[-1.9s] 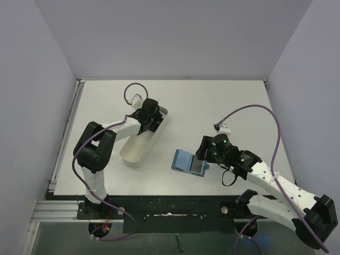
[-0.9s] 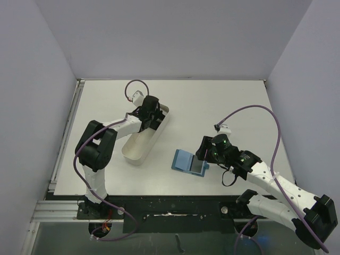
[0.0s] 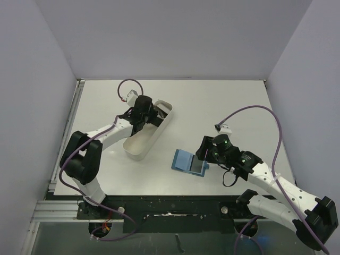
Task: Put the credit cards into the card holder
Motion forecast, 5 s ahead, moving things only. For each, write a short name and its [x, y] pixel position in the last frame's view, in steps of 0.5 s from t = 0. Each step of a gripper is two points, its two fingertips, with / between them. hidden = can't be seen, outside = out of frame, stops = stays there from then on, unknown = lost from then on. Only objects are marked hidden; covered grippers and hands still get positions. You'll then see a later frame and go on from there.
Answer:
black credit card: [160, 114] [165, 124] [176, 138] [179, 147] [180, 150] [186, 153] [192, 158] [194, 161] stops
robot's left gripper: [158, 112]/[158, 112] [161, 119]/[161, 119] [172, 137]/[172, 137] [175, 148]/[175, 148] [175, 148]/[175, 148] [171, 152]/[174, 151] [173, 157]/[174, 156] [173, 164]/[174, 164] stops
robot's right gripper: [197, 153]/[206, 155] [193, 147]/[201, 149] [189, 142]/[192, 143] [184, 142]/[189, 144] [185, 144]/[185, 144] [190, 148]/[190, 148] [196, 151]/[196, 151] [196, 157]/[196, 157] stops

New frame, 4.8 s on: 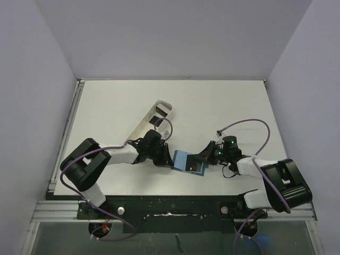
robot's right gripper: [195, 158]/[195, 158] [194, 156]/[194, 156] [196, 155]/[196, 155] [197, 154]/[197, 154] [194, 153]/[194, 153] [195, 155]/[195, 155] [195, 156]/[195, 156] [192, 156]/[192, 156] [189, 154]/[193, 156] [187, 155]/[193, 158] [182, 155]/[188, 159]

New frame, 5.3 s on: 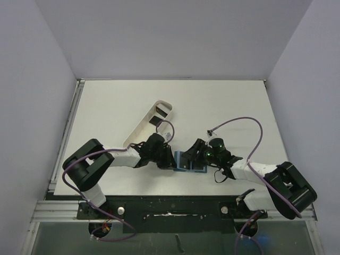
robot's left gripper: [178, 168]/[178, 168] [177, 166]/[178, 166] [174, 155]/[175, 155] [171, 163]/[171, 163] [171, 164]/[173, 164] [171, 164]/[174, 163] [168, 165]/[174, 163] [173, 165]/[177, 164] [177, 163]/[180, 162] [181, 159]/[184, 158] [178, 160]/[180, 160]
robot's right gripper: [182, 155]/[188, 158] [187, 156]/[193, 159] [183, 155]/[190, 158] [181, 156]/[189, 159] [180, 156]/[186, 159] [180, 158]/[185, 160] [192, 157]/[199, 158] [194, 162]/[201, 164] [194, 163]/[201, 164] [193, 163]/[200, 164] [189, 165]/[196, 166]

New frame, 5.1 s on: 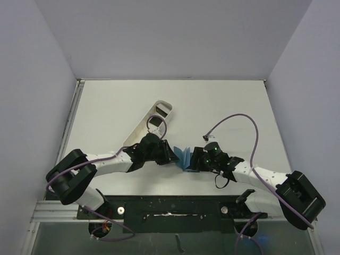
blue card holder: [188, 159] [180, 160] [173, 161] [169, 162] [168, 162] [168, 162] [168, 162] [167, 162] [167, 161] stops
robot's left gripper: [178, 160]/[179, 160] [170, 160]/[170, 160] [165, 163]/[165, 163] [159, 163]/[159, 163] [159, 164]/[159, 164] [159, 164]/[159, 164] [159, 164]/[159, 164] [159, 163]/[159, 163] [158, 163]/[158, 163] [156, 164]/[156, 164] [160, 163]/[161, 162]
robot's right gripper: [188, 165]/[196, 166] [182, 165]/[191, 163] [183, 162]/[188, 153] [183, 170]/[185, 161] [181, 168]/[182, 159] [179, 167]/[180, 159] [177, 165]/[177, 157] [176, 161]/[175, 159] [177, 157]/[177, 157] [179, 152]/[179, 152] [177, 149]/[177, 149]

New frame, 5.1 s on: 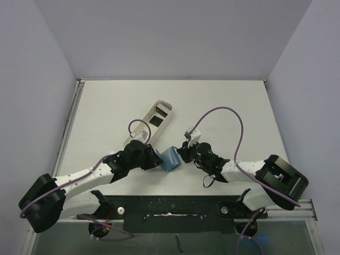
blue card holder: [169, 159] [173, 161] [173, 161] [173, 161] [173, 160] [175, 160] stops
robot's left gripper: [162, 163]/[163, 162] [171, 164]/[175, 163] [172, 162]/[174, 161] [167, 158]/[171, 157] [175, 158]/[175, 158] stops
robot's right gripper: [177, 149]/[177, 149] [178, 154]/[178, 154] [180, 155]/[180, 155] [180, 155]/[180, 155] [181, 155]/[181, 155] [182, 155]/[182, 155] [181, 155]/[187, 152] [186, 153]/[191, 153] [181, 158]/[185, 158] [180, 155]/[183, 156] [178, 158]/[181, 159]

